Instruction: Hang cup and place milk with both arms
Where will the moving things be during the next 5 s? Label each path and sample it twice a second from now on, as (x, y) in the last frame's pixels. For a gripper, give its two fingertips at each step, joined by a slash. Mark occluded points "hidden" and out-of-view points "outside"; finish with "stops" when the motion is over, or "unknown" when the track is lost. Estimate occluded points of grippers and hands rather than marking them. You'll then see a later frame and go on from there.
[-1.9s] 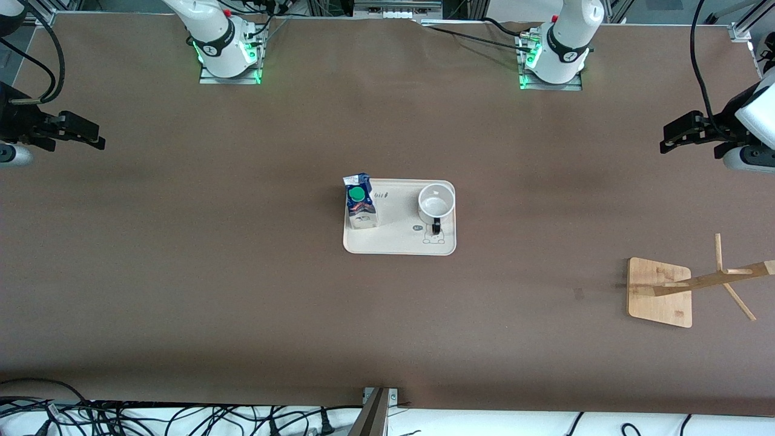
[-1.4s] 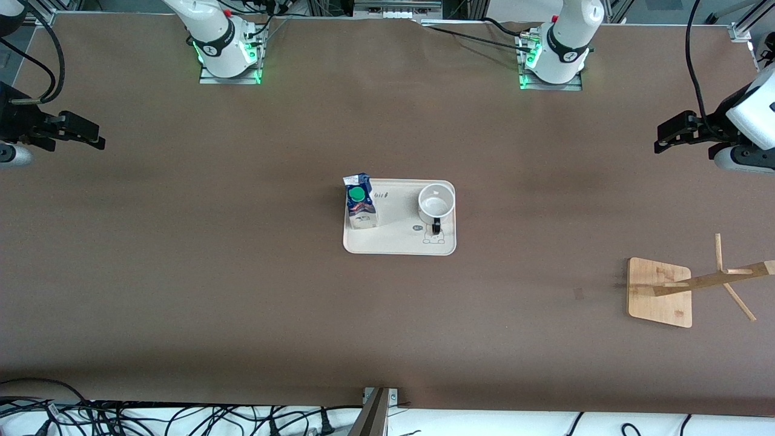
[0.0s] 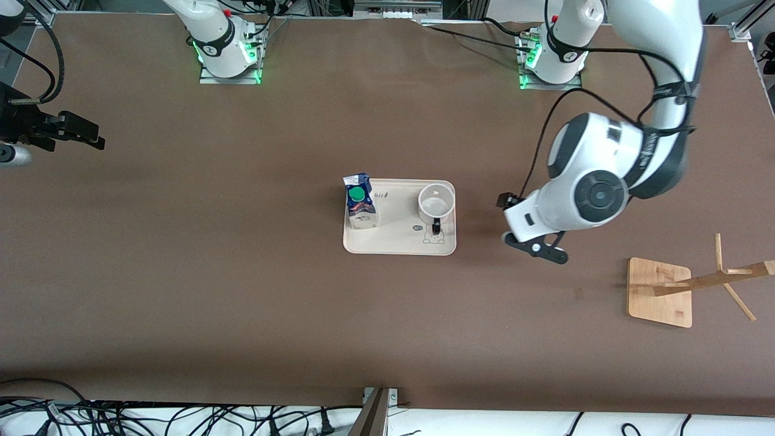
robot's left gripper: (508, 206)/(544, 219) (471, 216)/(505, 228) (448, 211)/(482, 219) (453, 202)/(486, 208) (434, 192)/(467, 194) (415, 191)/(448, 192) (403, 184)/(436, 185) (400, 190)/(432, 191) (400, 192)/(432, 193) (398, 194)/(429, 196) (401, 198)/(432, 200)

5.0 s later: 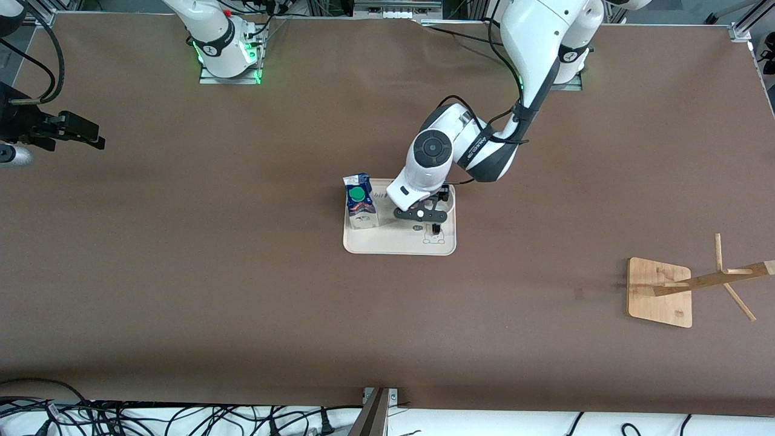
white smiley mug: (436, 205) (436, 205) (438, 207) (463, 207) (547, 211) (619, 230) (671, 241) (679, 252) (685, 253) (696, 250) (703, 256)
robot's left gripper: (401, 198)/(432, 200) (412, 202)/(421, 202) (419, 206)/(421, 206) (435, 209)/(437, 209) (523, 197)/(526, 197) (590, 223)/(594, 224) (651, 226)/(654, 226) (650, 247)/(653, 247) (673, 246)/(675, 245) (670, 243)/(673, 243) (677, 247)/(680, 247)
robot's right gripper: (56, 146)/(101, 145) (56, 146)/(101, 145) (56, 146)/(101, 145) (56, 146)/(101, 145) (81, 148)/(126, 143) (133, 143)/(176, 132) (153, 148)/(195, 135) (247, 166)/(288, 159) (297, 172)/(337, 168) (324, 185)/(361, 182) (336, 197)/(372, 194)

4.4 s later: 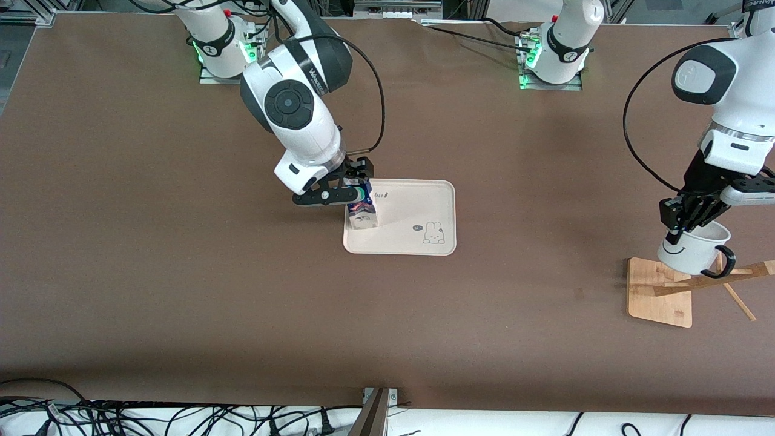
white smiley mug: (695, 249) (702, 256) (710, 262) (712, 274) (714, 286) (712, 285) (710, 282) (709, 279) stops
blue and white milk carton: (360, 201) (360, 201) (360, 201) (334, 203) (308, 204) (233, 203) (173, 203) (172, 204) (177, 204) stops
robot's left gripper: (671, 243)/(674, 243) (677, 246)/(679, 246) (684, 254)/(687, 254) (692, 257)/(694, 257) (680, 254)/(708, 253) (667, 210)/(707, 216) (669, 181)/(715, 189) (635, 176)/(684, 188) (634, 172)/(682, 183) (637, 162)/(686, 172) (636, 163)/(685, 173)
robot's right gripper: (323, 183)/(361, 180) (335, 198)/(371, 195) (347, 195)/(375, 192) (354, 197)/(369, 195) (303, 195)/(320, 194) (210, 194)/(228, 193) (145, 193)/(162, 190) (153, 201)/(167, 199) (159, 199)/(173, 197) (155, 198)/(180, 195) (148, 196)/(182, 191)

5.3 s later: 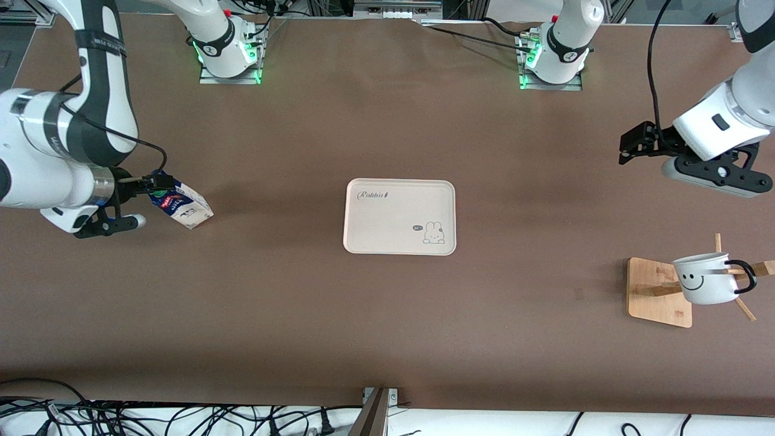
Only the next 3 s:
robot's left gripper: (623, 160)/(671, 173) (631, 162)/(681, 169) (658, 161)/(708, 162) (651, 146)/(699, 147) (668, 139)/(716, 137) stops
robot's right gripper: (135, 192)/(172, 186) (107, 174)/(148, 163) (69, 145)/(115, 129) (66, 142)/(112, 126) (66, 152)/(114, 140) (48, 142)/(98, 134) (40, 144)/(90, 140)

